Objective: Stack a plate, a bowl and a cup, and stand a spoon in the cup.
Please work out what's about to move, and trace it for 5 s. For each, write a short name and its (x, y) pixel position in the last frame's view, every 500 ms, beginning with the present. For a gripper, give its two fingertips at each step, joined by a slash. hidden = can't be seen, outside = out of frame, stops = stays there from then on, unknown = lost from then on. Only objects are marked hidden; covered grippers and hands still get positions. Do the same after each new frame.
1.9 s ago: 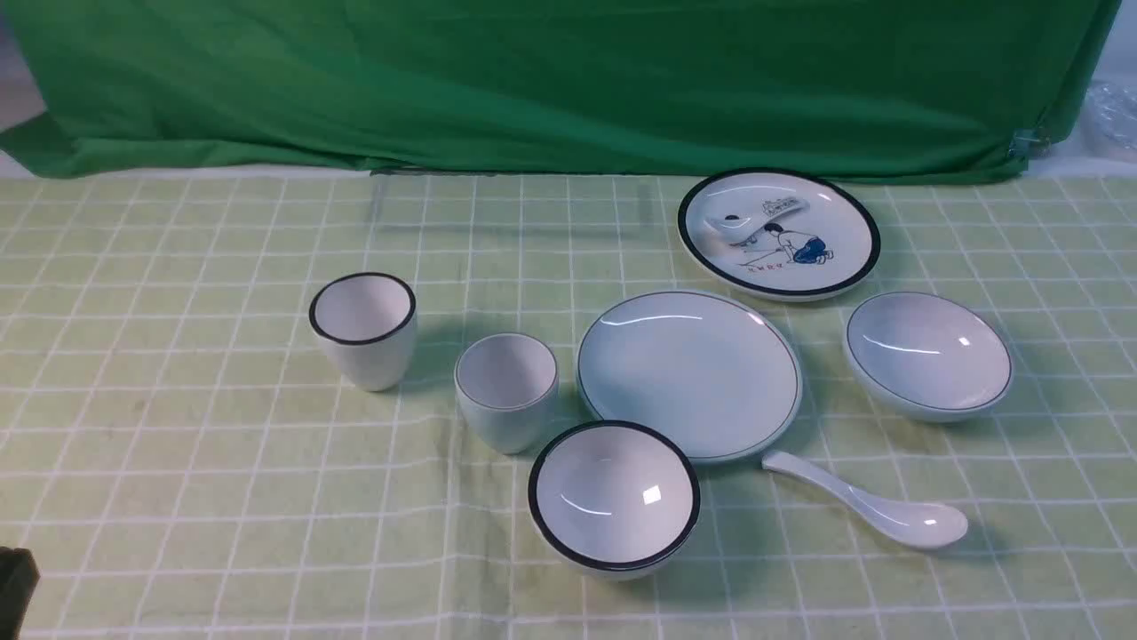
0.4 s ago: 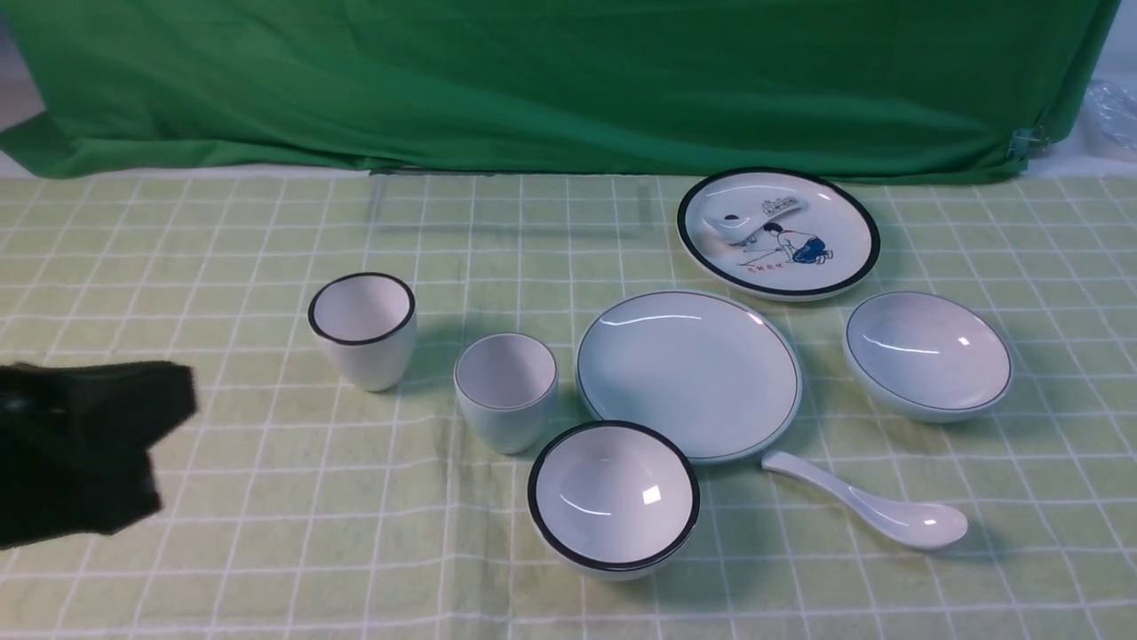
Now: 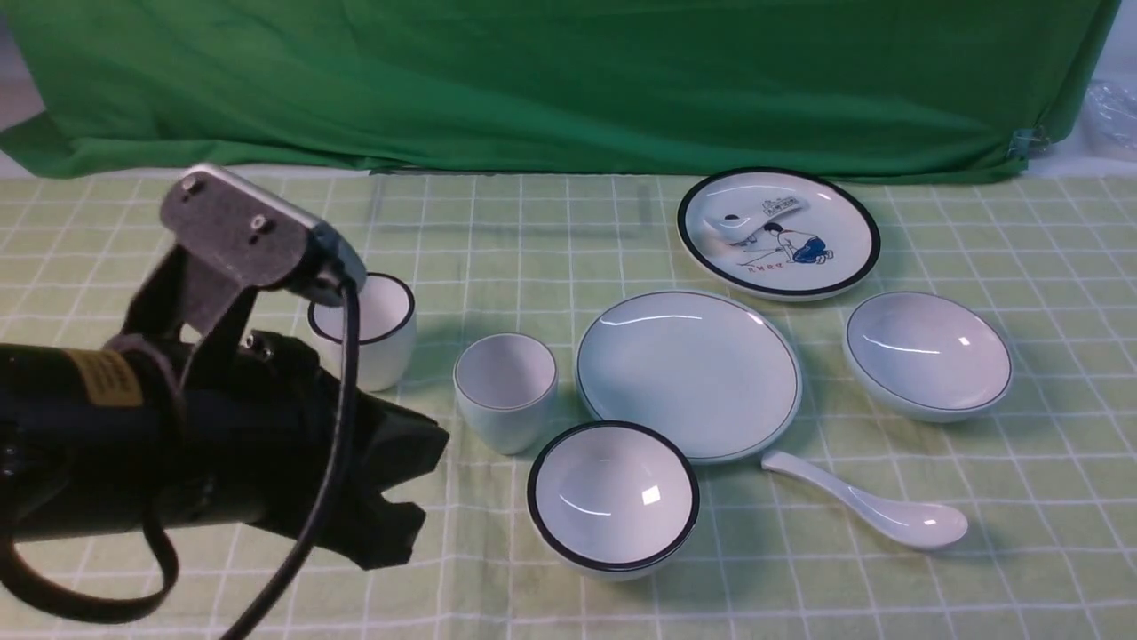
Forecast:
pale blue shallow bowl: (929, 356) (929, 356) (929, 356) (933, 355) (928, 350) (836, 347) (744, 344) (707, 347) stops
pale blue cup: (506, 391) (506, 391) (506, 391) (506, 391) (506, 391) (506, 391) (506, 391) (506, 391) (506, 391) (506, 391) (557, 359)
robot's left gripper: (427, 442)/(428, 443) (421, 442)/(421, 442) (353, 400)/(355, 402) (292, 410)/(294, 413) (283, 405)/(285, 408) (275, 401)/(278, 405) (276, 386)/(278, 389) (275, 386)/(277, 389) (424, 402)/(426, 404) (511, 362)/(533, 386) (524, 398)/(540, 416)
robot's right gripper: outside outside (930, 396)/(961, 380) (863, 403)/(904, 381) (877, 372)/(885, 367) (671, 364)/(678, 357) (667, 385)/(675, 377) (652, 388)/(680, 364) (729, 328)/(736, 322) (939, 468)/(944, 463) (968, 534)/(975, 528)

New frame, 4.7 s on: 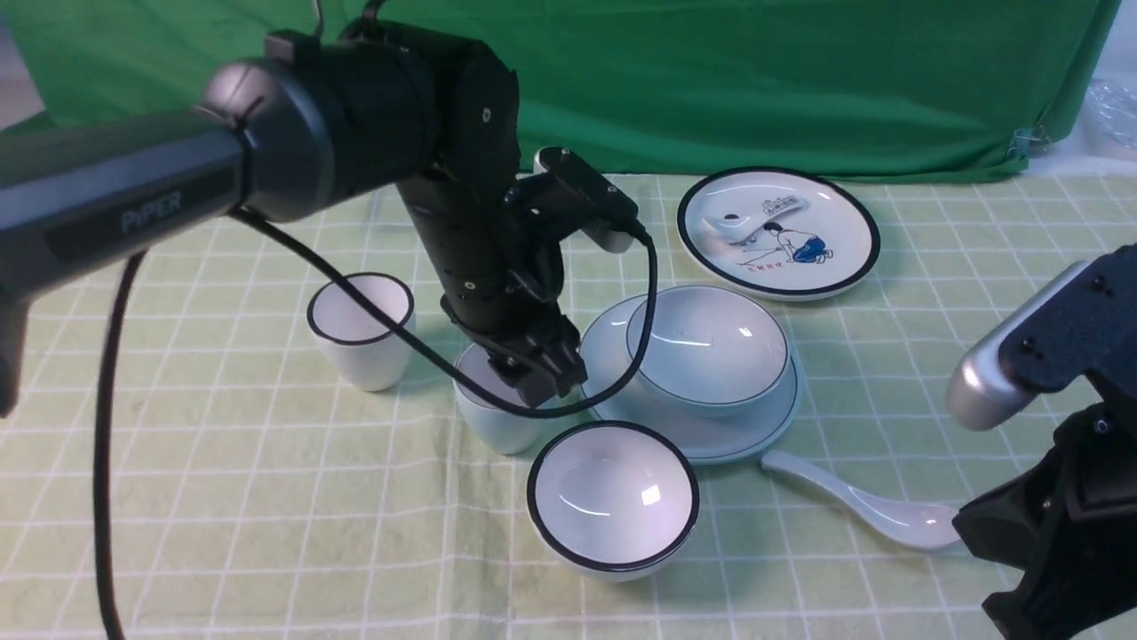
pale blue cup: (506, 391) (591, 338) (675, 284) (694, 302) (712, 318) stops
plain white ceramic spoon: (869, 501) (869, 501) (869, 501) (869, 501) (869, 501) (869, 495) (869, 489) (863, 462) (805, 227) (752, 240) (708, 265)
robot's left gripper: (517, 360)/(545, 392) (525, 407)/(528, 411) (715, 297)/(719, 302) (725, 342)/(728, 346) (726, 317)/(751, 348) (662, 100)/(669, 106) (416, 278)/(417, 279) (398, 277)/(399, 279) stops
robot's right gripper: (969, 523)/(974, 518) (968, 535)/(975, 528) (991, 555)/(1000, 546) (1015, 568)/(1026, 556) (1020, 557)/(1082, 504) (844, 526)/(882, 480) (794, 504)/(826, 466) (824, 491)/(836, 478) (789, 172)/(812, 166) (701, 195)/(722, 190) (681, 216)/(722, 205)

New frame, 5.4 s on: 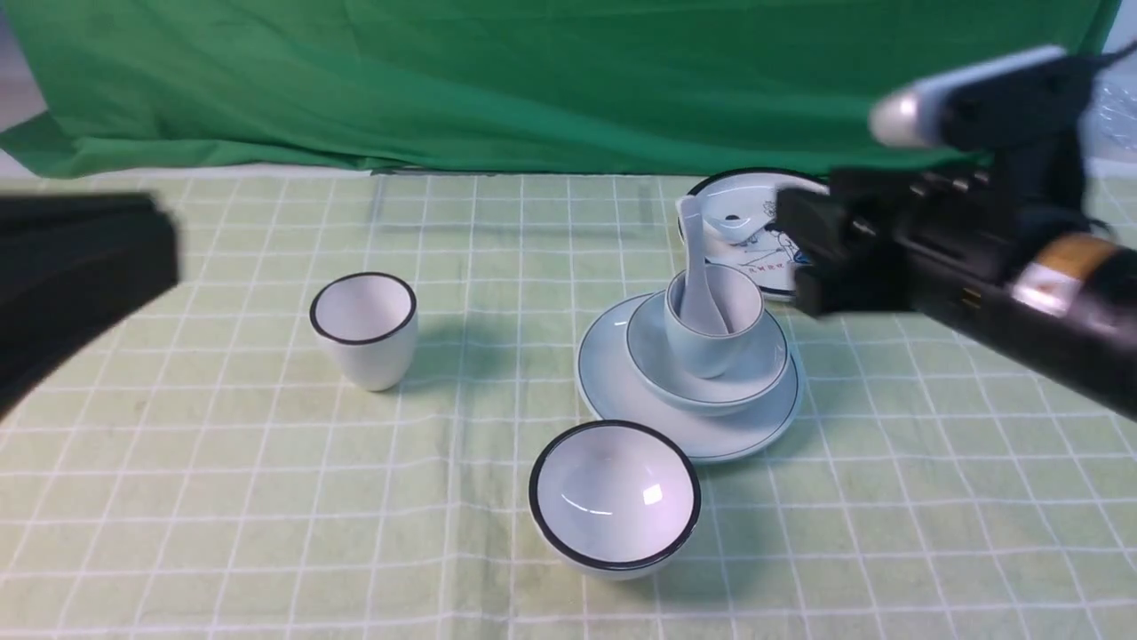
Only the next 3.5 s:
robot's left gripper: (157, 232)/(159, 233) (224, 526)/(225, 527) outside outside outside (141, 503)/(142, 503) (11, 559)/(13, 559) (9, 559)/(11, 559)
robot's right gripper: (792, 201)/(842, 185) (1023, 463)/(1027, 460) outside outside stops

